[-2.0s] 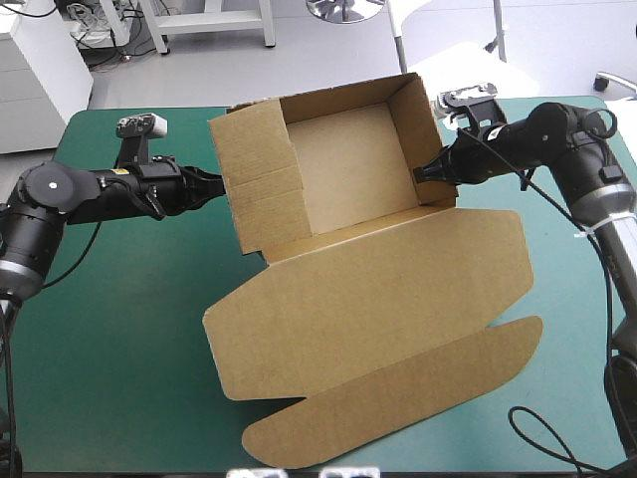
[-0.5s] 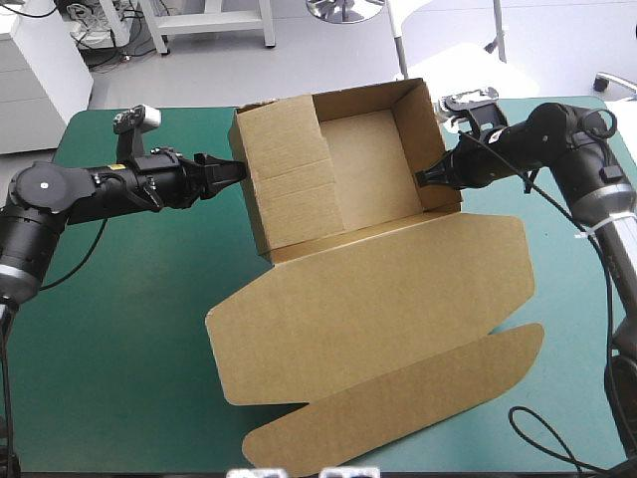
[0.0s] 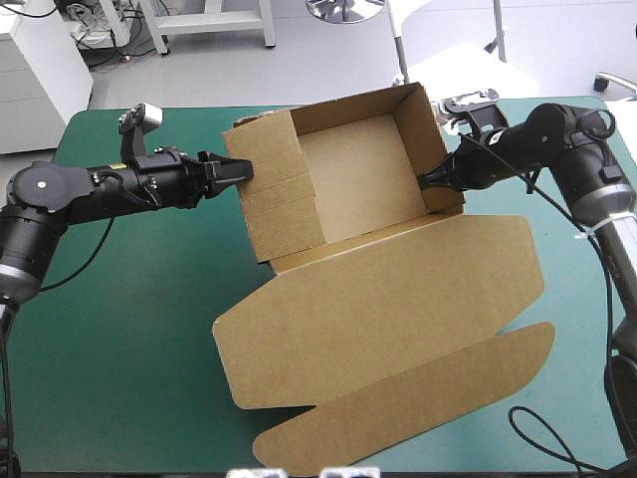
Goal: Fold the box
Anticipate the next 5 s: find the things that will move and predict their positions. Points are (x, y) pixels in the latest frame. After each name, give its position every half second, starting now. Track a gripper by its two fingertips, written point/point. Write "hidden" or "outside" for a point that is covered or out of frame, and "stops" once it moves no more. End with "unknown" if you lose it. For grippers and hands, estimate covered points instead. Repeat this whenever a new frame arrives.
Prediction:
brown cardboard box: (372, 279) (373, 279) (374, 281) (373, 282) (371, 282) (368, 279) (364, 270) (359, 265) (354, 263) (350, 270) (346, 286)
left gripper: (251, 165)/(252, 173) (249, 174)/(250, 181) (246, 181)/(248, 188) (236, 196)/(251, 196) (226, 212)/(255, 205) (225, 217)/(255, 208) (233, 209)/(250, 205) (235, 204)/(246, 202) (234, 201)/(241, 199) (235, 201)/(243, 199) (244, 202)/(251, 201)
right gripper: (429, 168)/(435, 166) (429, 168)/(435, 166) (429, 170)/(435, 168) (421, 172)/(427, 169) (414, 173)/(420, 171) (410, 169)/(416, 167) (411, 161)/(417, 159) (412, 159)/(418, 157) (412, 159)/(418, 157) (412, 169)/(418, 168) (415, 191)/(421, 190)

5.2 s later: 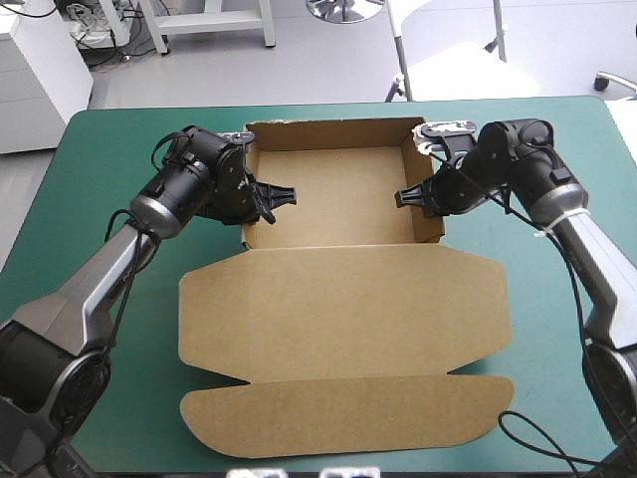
brown cardboard box: (344, 291) (337, 303) (339, 306) (339, 306) (339, 306) (339, 305) (339, 301) stops
left gripper: (247, 202)/(254, 202) (253, 209)/(260, 209) (256, 213)/(263, 213) (257, 215)/(264, 215) (257, 215)/(264, 215) (252, 216)/(268, 216) (240, 210)/(279, 212) (240, 166)/(281, 172) (200, 114)/(246, 129) (151, 135)/(185, 165) (108, 240)/(130, 284)
right gripper: (416, 198)/(422, 197) (408, 209)/(414, 208) (407, 211)/(413, 210) (407, 213)/(413, 212) (406, 214)/(413, 213) (404, 216)/(419, 213) (401, 216)/(438, 209) (404, 194)/(442, 185) (408, 180)/(446, 169) (409, 177)/(447, 166) (407, 186)/(445, 175)

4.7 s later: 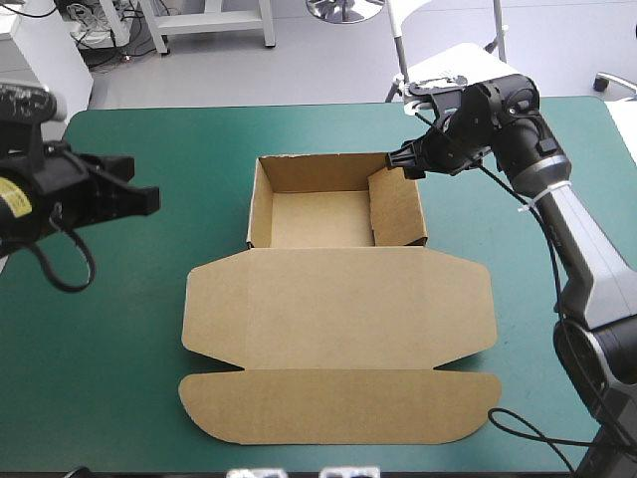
brown cardboard box: (339, 299) (339, 299) (339, 299) (339, 299) (377, 224) (530, 189) (549, 203) (544, 219) (541, 225) stops
left gripper: (132, 163)/(157, 199) (92, 289)/(113, 339) (95, 354)/(113, 421) (101, 366)/(119, 433) (113, 375)/(133, 437) (116, 355)/(135, 423) (116, 350)/(135, 421) (116, 349)/(135, 420) (116, 349)/(135, 420) stops
right gripper: (409, 177)/(447, 166) (406, 191)/(444, 181) (404, 221)/(437, 214) (403, 215)/(414, 212) (427, 140)/(433, 138) (610, 128)/(611, 129) (635, 151)/(635, 154) (634, 165)/(635, 168) outside (504, 121)/(550, 92) (459, 225)/(540, 191)

